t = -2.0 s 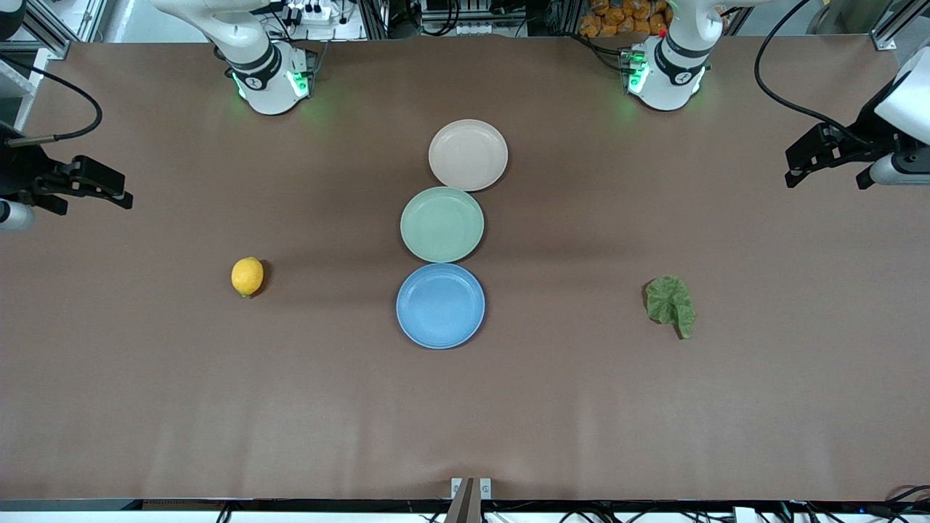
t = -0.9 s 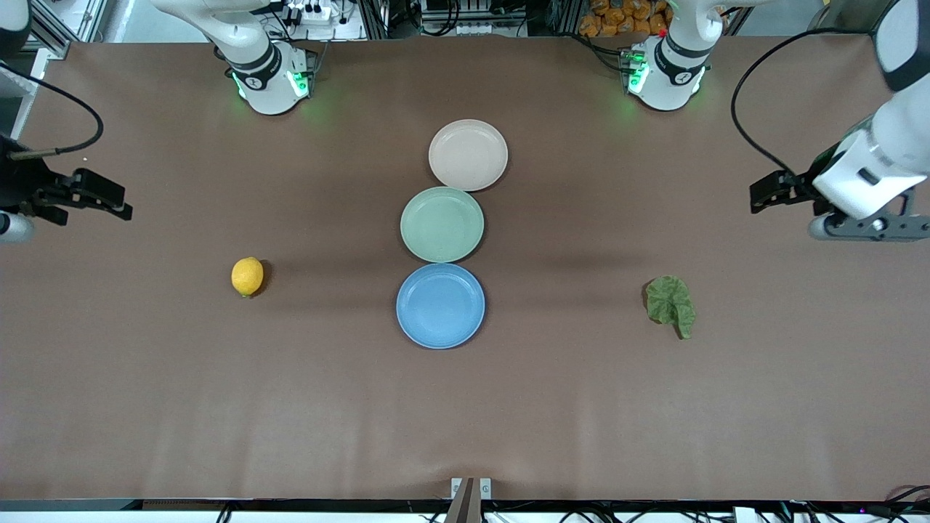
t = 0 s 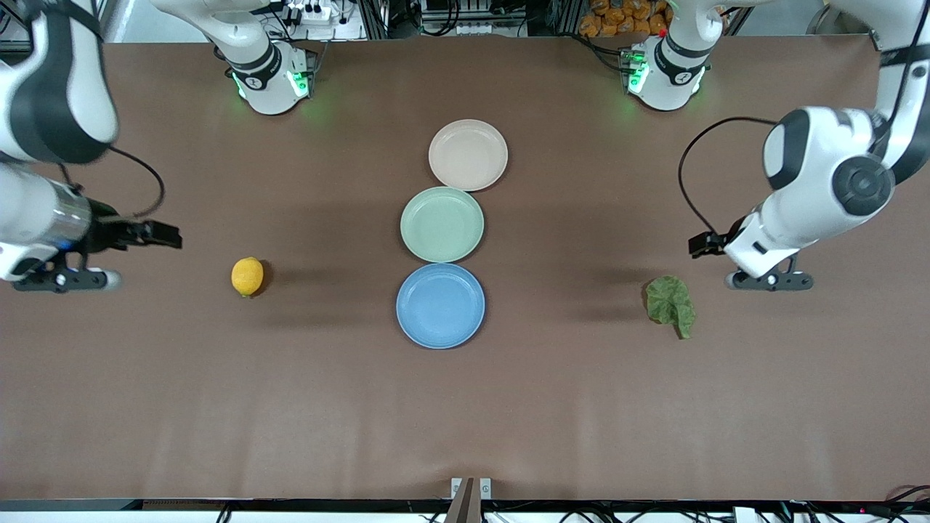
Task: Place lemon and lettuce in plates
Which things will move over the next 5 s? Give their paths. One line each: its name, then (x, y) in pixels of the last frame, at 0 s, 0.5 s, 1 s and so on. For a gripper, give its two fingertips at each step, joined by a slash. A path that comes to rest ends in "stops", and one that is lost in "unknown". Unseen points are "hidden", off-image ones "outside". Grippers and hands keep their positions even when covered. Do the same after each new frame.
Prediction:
yellow lemon: (247, 276) (247, 276) (247, 276) (247, 276) (248, 276) (249, 280) (275, 292) (344, 304) (409, 306) (435, 309) (445, 313)
green lettuce leaf: (670, 305) (670, 305) (670, 305) (671, 306) (673, 309) (672, 304) (639, 267) (564, 207) (512, 168) (474, 144) (465, 132)
robot's left gripper: (695, 255)/(740, 256) (671, 277)/(713, 278) (657, 291)/(695, 293) (648, 300)/(684, 302) (660, 307)/(672, 308) (664, 304)/(666, 304) (632, 260)/(634, 260) (551, 198)/(553, 198) (499, 162)/(501, 162) (463, 144)/(464, 143) (458, 128)/(459, 127)
robot's right gripper: (129, 245)/(179, 243) (189, 267)/(230, 272) (212, 274)/(248, 280) (225, 273)/(260, 280) (232, 274)/(260, 279) (235, 275)/(258, 279) (255, 292)/(279, 294) (334, 302)/(359, 306) (405, 303)/(429, 310) (424, 306)/(447, 314) (422, 304)/(455, 318)

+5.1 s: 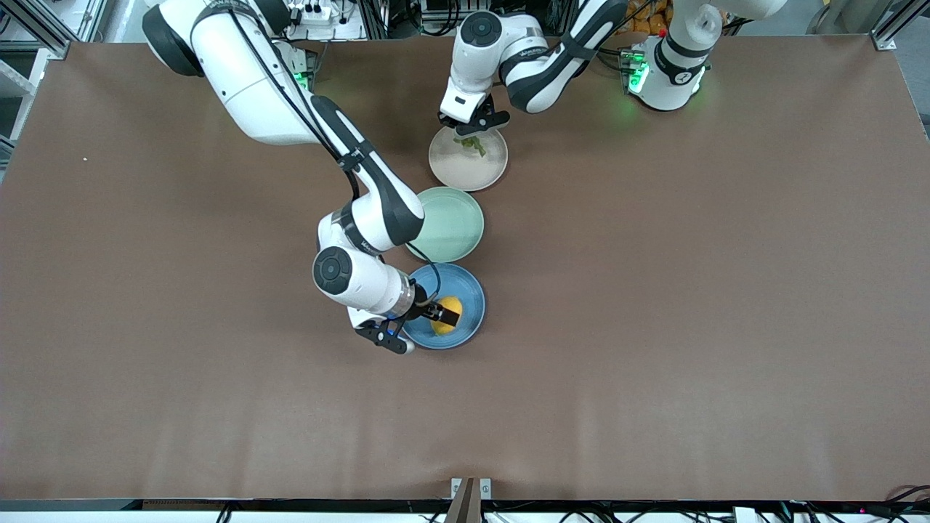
robot's left gripper: (459, 128)/(460, 127) (450, 126)/(469, 120) (452, 153)/(489, 138) (496, 191)/(543, 178) (586, 226)/(638, 219) (680, 234)/(735, 224) (756, 232)/(815, 227) (787, 217)/(847, 214) (800, 204)/(862, 199) (802, 190)/(865, 186) (803, 187)/(866, 186)
robot's right gripper: (422, 306)/(455, 319) (375, 304)/(411, 317) (263, 289)/(302, 300) (143, 274)/(185, 284) (107, 262)/(153, 273) (107, 262)/(153, 273) (107, 262)/(153, 273) (107, 262)/(153, 273) (106, 261)/(152, 273) (57, 240)/(108, 253) (54, 228)/(105, 241)

